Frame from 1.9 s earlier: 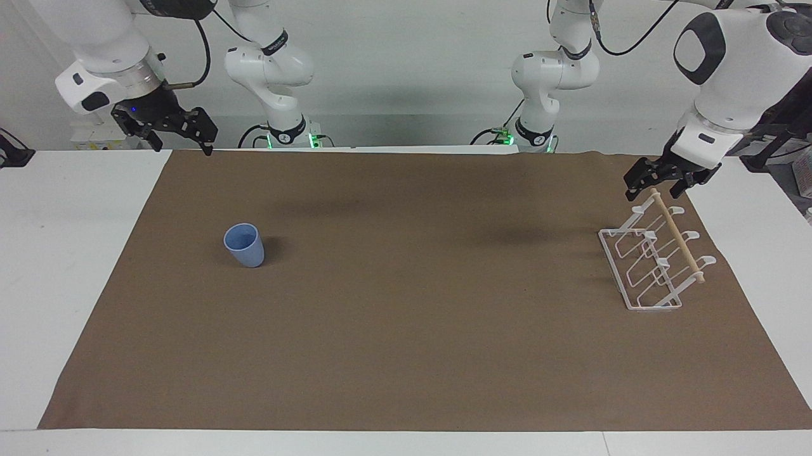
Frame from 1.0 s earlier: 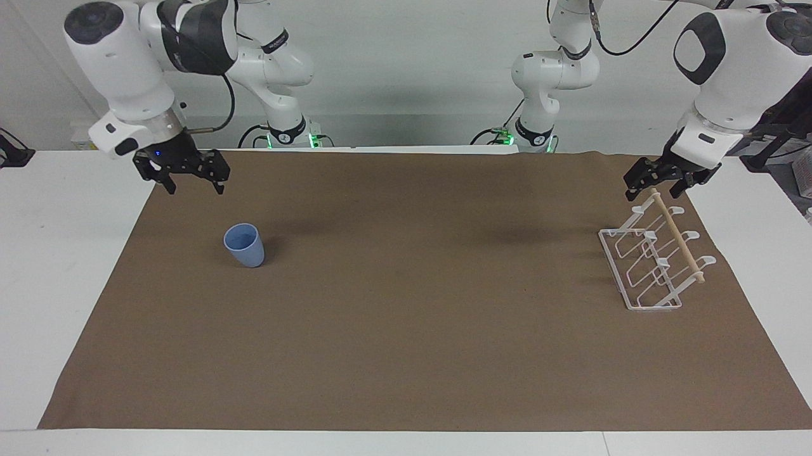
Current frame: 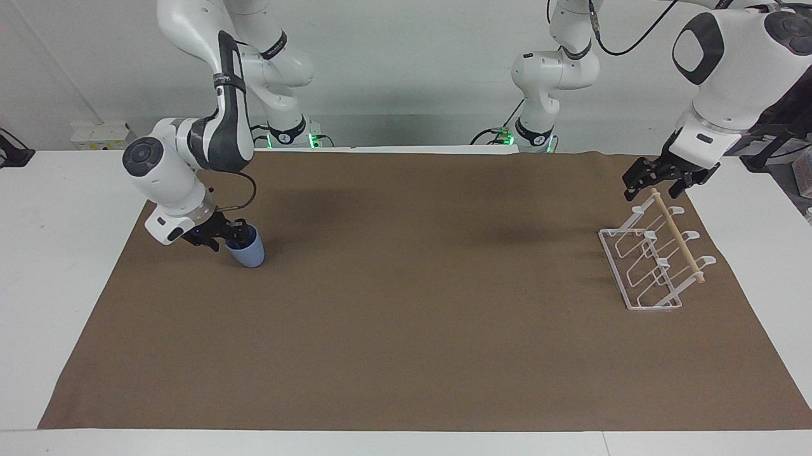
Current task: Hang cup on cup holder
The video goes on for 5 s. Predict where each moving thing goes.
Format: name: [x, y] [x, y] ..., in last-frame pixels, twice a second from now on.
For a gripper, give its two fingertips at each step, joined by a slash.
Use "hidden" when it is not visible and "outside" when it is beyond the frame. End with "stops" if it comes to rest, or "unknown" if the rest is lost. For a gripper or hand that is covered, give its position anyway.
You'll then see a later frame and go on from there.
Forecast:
blue plastic cup: [245, 246] [247, 247] [279, 204] [381, 174] [445, 181] [463, 182] [471, 184] [469, 185] [468, 185] [470, 186] [489, 195]
robot's left gripper: [631, 196]/[672, 193] [631, 196]/[672, 193] [630, 195]/[671, 193] [627, 194]/[668, 191] [584, 197]/[611, 185] [512, 205]/[518, 181] [489, 197]/[491, 168] [482, 200]/[482, 171] [468, 208]/[468, 181] [468, 207]/[468, 182] [475, 210]/[474, 186]
robot's right gripper: [217, 248]/[244, 246] [232, 249]/[234, 249] [255, 215]/[257, 214] [355, 171]/[357, 171] [438, 183]/[439, 183] [450, 181]/[451, 181] [459, 183]/[460, 183] [458, 184]/[459, 184] [458, 184]/[459, 184] [457, 183]/[460, 184] [410, 185]/[433, 185]

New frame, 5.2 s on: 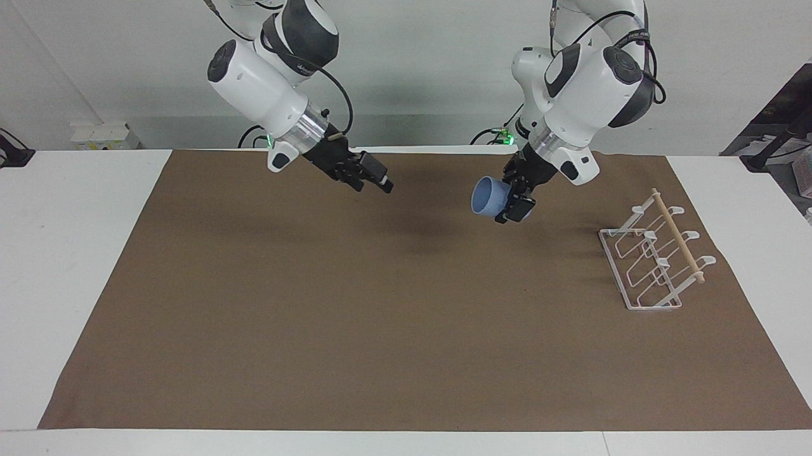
blue plastic cup: [499, 199] [588, 216] [673, 232] [687, 240] [686, 244] [685, 250] [677, 258] [661, 266] [651, 273] stops
robot's left gripper: [501, 221]/[499, 197] [587, 232]/[583, 206] [703, 249]/[689, 220] [700, 257]/[688, 228] [698, 262]/[687, 233] [702, 266]/[691, 237] [687, 276]/[678, 247] [685, 277]/[674, 243] [710, 259]/[697, 221] [680, 248]/[686, 208] [634, 233]/[660, 208]
robot's right gripper: [359, 189]/[387, 190] [244, 193]/[282, 198] [163, 143]/[210, 148] stops

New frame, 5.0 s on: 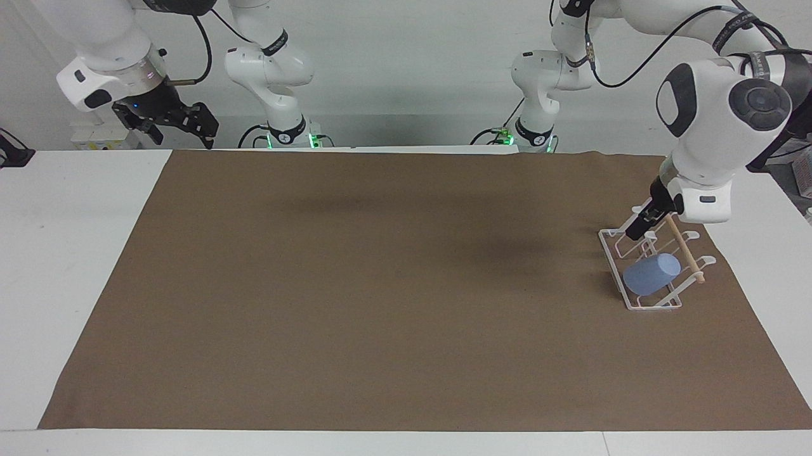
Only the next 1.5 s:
robot's left gripper: [633, 232]/[660, 208] [630, 198]/[672, 191] [629, 168]/[673, 164] [617, 173]/[657, 169]

